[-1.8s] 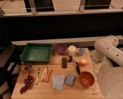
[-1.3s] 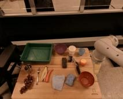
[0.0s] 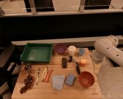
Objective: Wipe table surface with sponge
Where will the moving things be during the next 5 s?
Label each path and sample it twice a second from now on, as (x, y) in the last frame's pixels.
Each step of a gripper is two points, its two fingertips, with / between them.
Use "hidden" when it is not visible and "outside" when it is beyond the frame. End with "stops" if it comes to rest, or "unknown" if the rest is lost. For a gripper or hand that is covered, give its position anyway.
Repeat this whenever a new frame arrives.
robot's right gripper: (96, 73)/(91, 56) (96, 73)/(91, 56) (96, 73)/(91, 56) (94, 74)/(88, 56) (93, 74)/(86, 57) (92, 74)/(86, 57) (90, 73)/(83, 56) (88, 73)/(80, 56) (85, 73)/(77, 57) (83, 74)/(75, 58) (80, 75)/(73, 59)

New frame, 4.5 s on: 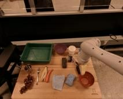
robot's right gripper: (83, 74)/(75, 58) (80, 75)/(73, 59) (76, 77)/(67, 62) (75, 78)/(66, 63) (75, 78)/(66, 63) (76, 77)/(67, 62) (77, 77)/(69, 62) (77, 79)/(69, 64) (75, 81)/(67, 66) (75, 82)/(68, 68) (76, 83)/(68, 69)

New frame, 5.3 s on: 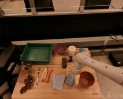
blue sponge: (70, 80) (70, 80) (70, 80) (70, 80) (70, 80) (69, 79) (68, 79) (67, 81) (66, 84) (70, 84) (71, 81)
robot's right gripper: (76, 84)/(68, 70) (75, 85)/(67, 71) (75, 86)/(66, 72) (75, 86)/(66, 72) (72, 83)/(67, 74) (70, 80)/(69, 78) (69, 78)/(69, 77) (67, 79)/(66, 79) (67, 83)/(66, 82) (71, 84)/(70, 83) (72, 80)/(71, 80)

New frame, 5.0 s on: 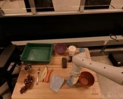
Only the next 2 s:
blue sponge: (71, 81) (67, 78) (63, 78) (63, 81) (64, 83)
grey-blue cloth: (57, 83) (56, 83) (54, 84) (53, 84) (53, 85)
robot's right gripper: (72, 80)/(71, 80) (68, 78)/(68, 77) (63, 78)/(63, 77) (63, 81)/(63, 81) (67, 83)/(66, 82)

